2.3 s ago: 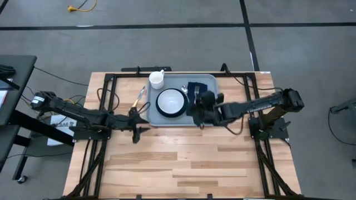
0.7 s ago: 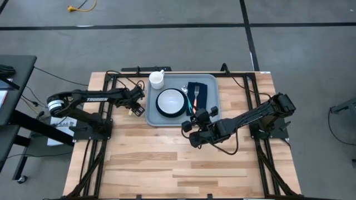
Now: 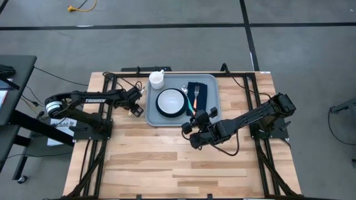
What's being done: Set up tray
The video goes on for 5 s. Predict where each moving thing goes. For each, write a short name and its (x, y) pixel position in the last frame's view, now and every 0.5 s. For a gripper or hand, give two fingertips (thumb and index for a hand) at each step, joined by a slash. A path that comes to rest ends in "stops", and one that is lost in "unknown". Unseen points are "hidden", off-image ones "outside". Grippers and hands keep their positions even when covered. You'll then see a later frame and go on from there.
yellow-handled knife: (137, 101) (137, 100) (138, 99) (141, 95) (145, 92) (148, 91) (153, 102) (157, 113) (161, 121) (165, 125) (168, 125)
robot's left gripper: (133, 105)/(136, 108) (133, 106)/(135, 108) (132, 104)/(133, 105) (125, 94)/(127, 95) (134, 88)/(136, 89) (144, 100)/(144, 101) (145, 117)/(144, 119) (154, 124)/(153, 126) (159, 128)/(158, 130) (163, 130)/(162, 133) (165, 131)/(164, 133)
robot's right gripper: (190, 109)/(192, 108) (189, 109)/(192, 108) (189, 110)/(191, 108) (188, 110)/(191, 108) (188, 110)/(191, 108) (172, 114)/(174, 112) (160, 124)/(161, 119) (159, 131)/(161, 119) (159, 131)/(161, 119) (159, 130)/(161, 118) (160, 126)/(160, 123)

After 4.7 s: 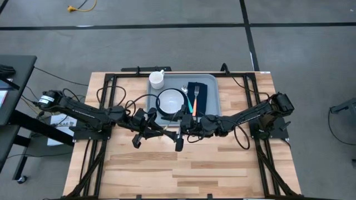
yellow-handled knife: (168, 126) (168, 124) (168, 124) (167, 123) (178, 102) (192, 92) (199, 95) (201, 100) stops
robot's left gripper: (165, 132)/(164, 134) (165, 131)/(164, 134) (166, 131)/(164, 135) (162, 130)/(160, 134) (143, 105)/(145, 109) (141, 105)/(143, 109) (142, 108)/(144, 112) stops
robot's right gripper: (159, 130)/(161, 118) (160, 126)/(160, 125) (160, 126)/(160, 125) (160, 126)/(160, 125) (165, 107)/(165, 106) (192, 84)/(192, 84) (197, 96)/(198, 96) (199, 101)/(200, 101) stops

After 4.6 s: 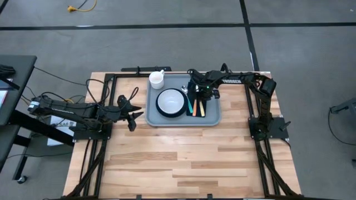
hand on the right: outside outside outside outside outside outside outside outside outside (214, 192)/(222, 184) (204, 193)/(212, 186)
robot's left gripper: (142, 108)/(144, 112) (142, 108)/(144, 112) (142, 108)/(144, 112) (142, 108)/(144, 112) (142, 108)/(144, 112) (142, 108)/(144, 112) (142, 110)/(144, 114) (141, 98)/(143, 102) (139, 89)/(140, 93) (138, 82)/(140, 85) (138, 82)/(140, 86)
robot's right gripper: (199, 101)/(201, 101) (199, 99)/(201, 99) (200, 98)/(201, 98) (201, 99)/(202, 99) (200, 99)/(203, 99) (194, 92)/(199, 91) (191, 85)/(192, 81) (196, 77)/(197, 74) (193, 78)/(193, 74) (193, 84)/(193, 82) (187, 87)/(186, 84)

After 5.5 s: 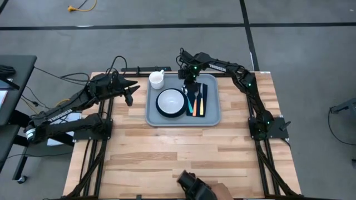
hand on the right: (202, 193)/(210, 186) (202, 191)/(210, 184) (203, 191)/(210, 183) (203, 191)/(211, 183) (203, 191)/(211, 183) (204, 191)/(212, 184) (204, 192)/(212, 184) (206, 192)/(215, 185) (207, 196)/(217, 189) outside outside
robot's right gripper: (185, 88)/(184, 85) (185, 87)/(185, 85) (185, 88)/(185, 85) (185, 88)/(185, 85) (186, 87)/(186, 86) (184, 84)/(184, 84) (187, 84)/(187, 84) (189, 81)/(189, 81) (192, 82)/(192, 82) stops

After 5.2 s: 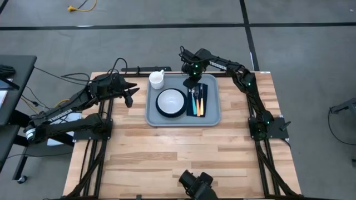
robot's left gripper: (138, 85)/(140, 88) (138, 85)/(139, 88) (138, 85)/(139, 88) (138, 85)/(139, 88) (138, 85)/(139, 88) (137, 86)/(139, 89) (137, 87)/(139, 90) (140, 84)/(142, 88) (143, 93)/(145, 96) (142, 95)/(143, 98) (142, 97)/(143, 100)
robot's right gripper: (192, 85)/(192, 85) (195, 82)/(195, 82) (192, 83)/(192, 83) (193, 85)/(193, 85) (192, 85)/(192, 85) (191, 84)/(191, 84) (193, 85)/(193, 85) (189, 79)/(189, 79) (181, 75)/(181, 75) (196, 91)/(196, 91) (204, 106)/(204, 106)

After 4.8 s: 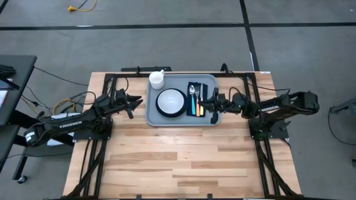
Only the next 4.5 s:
robot's left gripper: (142, 97)/(143, 100) (142, 97)/(143, 99) (141, 97)/(142, 100) (141, 96)/(142, 99) (143, 105)/(144, 108) (141, 110)/(142, 114) stops
robot's right gripper: (197, 102)/(197, 102) (214, 109)/(214, 109) (214, 119)/(214, 119) (214, 122)/(214, 122) (211, 122)/(211, 122) (210, 128)/(210, 128) (210, 131)/(210, 131) stops

